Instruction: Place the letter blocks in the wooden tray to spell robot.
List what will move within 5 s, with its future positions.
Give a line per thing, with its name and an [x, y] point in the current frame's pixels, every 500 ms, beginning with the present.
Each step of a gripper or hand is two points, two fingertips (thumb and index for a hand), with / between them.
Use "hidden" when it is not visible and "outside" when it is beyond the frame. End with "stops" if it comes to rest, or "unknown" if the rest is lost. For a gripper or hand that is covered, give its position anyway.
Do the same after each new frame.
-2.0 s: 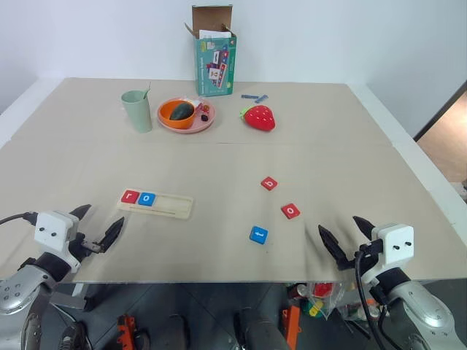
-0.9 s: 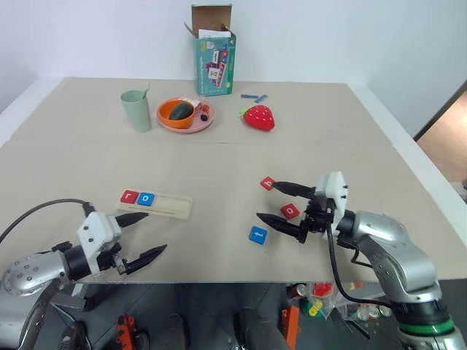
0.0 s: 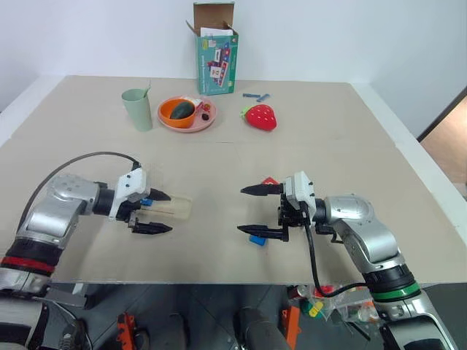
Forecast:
left gripper: [171, 199]/[173, 229] [170, 214]/[169, 222] [177, 211]/[177, 214] [180, 205]/[178, 227] [178, 207]/[175, 231] [176, 206]/[175, 230] [175, 204]/[177, 227] [173, 202]/[176, 226] [173, 206]/[175, 224] [177, 211]/[178, 220] [192, 209]/[193, 219]

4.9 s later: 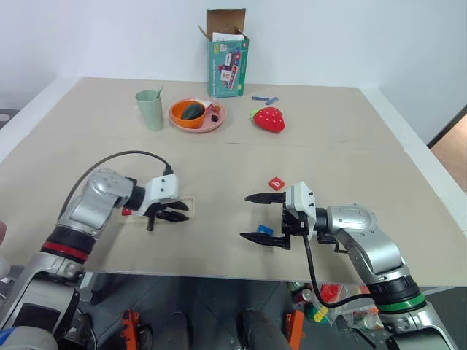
wooden tray: [158, 210] [171, 207] [188, 204] [206, 201] [212, 200] [210, 205] stops
red letter r block: [129, 209] [144, 205] [162, 202] [180, 198] [186, 198] [183, 206] [182, 217] stops
left gripper: [189, 209]/[190, 219] [206, 209]/[205, 218] [222, 206]/[223, 215] [240, 203]/[240, 213] [247, 203]/[247, 213] [247, 201]/[246, 218] [237, 182]/[238, 212] [213, 166]/[223, 193] [199, 182]/[213, 207] [189, 196]/[205, 219] [192, 201]/[207, 226]
right gripper: [244, 198]/[239, 234] [246, 200]/[241, 234] [247, 199]/[241, 233] [250, 201]/[243, 234] [252, 201]/[245, 233] [255, 200]/[247, 232] stops
human hand on the left: outside [1, 235]/[4, 244] [1, 232]/[6, 242] [1, 230]/[9, 241] [2, 225]/[13, 238] [4, 220]/[17, 237] [4, 216]/[20, 234] [3, 213]/[18, 230] [3, 211]/[18, 229] [3, 210]/[18, 227] [5, 206]/[22, 225]

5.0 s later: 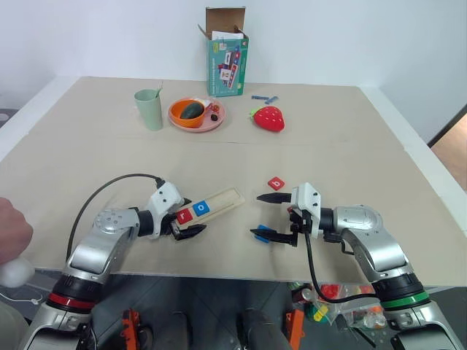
wooden tray: [209, 209] [208, 206] [218, 208] [229, 210] stops
red letter r block: [184, 216] [185, 214] [192, 210] [203, 206] [205, 205] [207, 204] stops
blue letter o block: [201, 209] [199, 206] [208, 207] [220, 207] stops
red letter b block: [276, 184] [276, 184] [277, 184] [277, 184] [277, 183] [276, 183] [278, 184] [276, 183] [277, 182] [298, 176] [318, 217]
left gripper: [192, 201]/[207, 226] [191, 200]/[205, 221] [203, 198]/[210, 222] [216, 196]/[217, 222] [211, 187]/[212, 215] [206, 178]/[207, 207] [202, 182]/[209, 213] [200, 193]/[216, 224] [204, 198]/[220, 231] [210, 200]/[225, 233] [217, 204]/[234, 238]
right gripper: [256, 198]/[250, 230] [256, 198]/[250, 230] [257, 197]/[250, 229] [258, 198]/[251, 230] [263, 182]/[253, 212] [269, 166]/[256, 194] [278, 157]/[260, 180] [283, 169]/[263, 184] [280, 175]/[268, 184] [300, 172]/[290, 179] [320, 210]/[308, 214]
human hand on the left: [5, 206]/[22, 225] [4, 206]/[20, 225] [4, 208]/[20, 227] [4, 211]/[20, 230] [3, 201]/[14, 218] [1, 191]/[9, 206] [3, 184]/[12, 199] [7, 183]/[20, 201] [4, 193]/[15, 211] outside outside

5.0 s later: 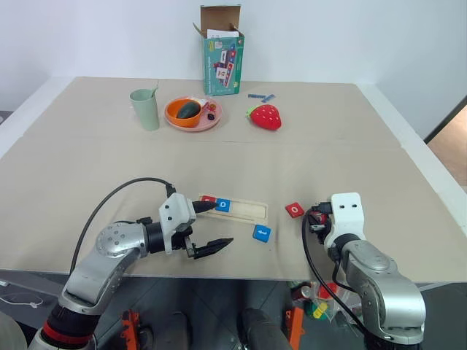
red letter b block: [318, 217] [319, 217] [320, 218] [321, 218] [313, 213] [275, 190] [250, 193] [242, 203] [239, 206] [237, 207] [235, 206]
left gripper: [217, 204]/[234, 238] [219, 204]/[234, 238] [226, 205]/[239, 241] [231, 208]/[244, 245] [226, 207]/[239, 243] [201, 198]/[219, 227] [188, 197]/[208, 222] [186, 198]/[206, 223] [190, 197]/[210, 222] stops
right gripper: [320, 210]/[308, 214] [325, 203]/[302, 211] [324, 193]/[306, 215] [320, 196]/[315, 225] [310, 203]/[308, 221] [273, 181]/[270, 197] [248, 185]/[245, 200] [241, 194]/[237, 210] [236, 198]/[233, 213] [234, 198]/[231, 214] [232, 198]/[229, 213]
human hand on the left: outside outside [6, 204]/[20, 225] [48, 187]/[69, 209] [69, 184]/[92, 206] outside outside outside outside outside outside

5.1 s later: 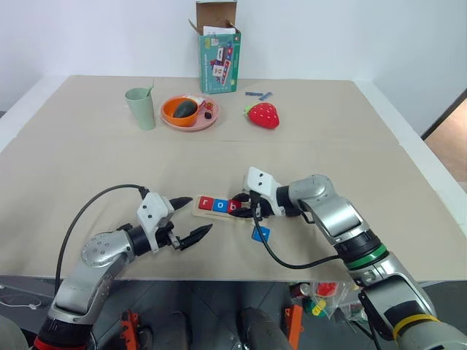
red letter o block: hidden [290, 209] [290, 209] [290, 209] [292, 209] [290, 209] [287, 208] [276, 205] [252, 204] [242, 211] [240, 211]
left gripper: [193, 198]/[213, 224] [194, 198]/[214, 224] [194, 199]/[214, 225] [196, 202]/[215, 228] [206, 210]/[222, 242] [213, 216]/[226, 251] [216, 222]/[228, 256] [212, 220]/[226, 253] [204, 214]/[220, 244] stops
right gripper: [231, 198]/[228, 213] [229, 198]/[225, 212] [229, 196]/[224, 214] [239, 186]/[231, 213] [276, 167]/[264, 192] [284, 182]/[280, 210] [286, 195]/[287, 217] [278, 197]/[278, 212] [255, 197]/[253, 212] [245, 204]/[243, 218] [243, 204]/[241, 219]
human hand on the left: outside outside outside outside outside outside [45, 165]/[67, 186] [26, 168]/[47, 190] outside outside outside

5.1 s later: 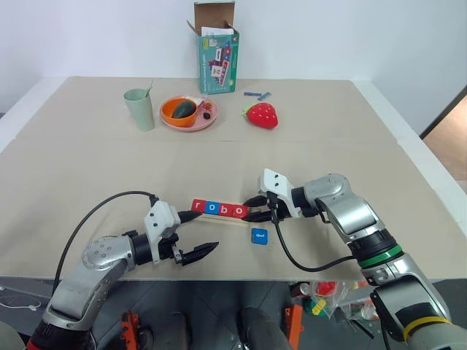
blue letter t block: [260, 236] [260, 236] [260, 236] [260, 236] [260, 236] [260, 237] [258, 238] [266, 228] [277, 215] [283, 209] [283, 209]
left gripper: [203, 213]/[220, 243] [203, 213]/[220, 243] [203, 213]/[220, 243] [205, 213]/[221, 244] [207, 212]/[223, 244] [209, 213]/[224, 245] [210, 216]/[225, 248] [210, 216]/[225, 248] [210, 216]/[225, 248] [211, 216]/[225, 249] [213, 219]/[227, 252]
right gripper: [243, 204]/[241, 219] [243, 201]/[241, 221] [244, 197]/[240, 224] [254, 196]/[249, 227] [266, 213]/[261, 247] [266, 224]/[261, 250] [263, 230]/[259, 246] [271, 223]/[265, 236] [282, 213]/[273, 223] [293, 202]/[277, 213] [301, 178]/[280, 203]

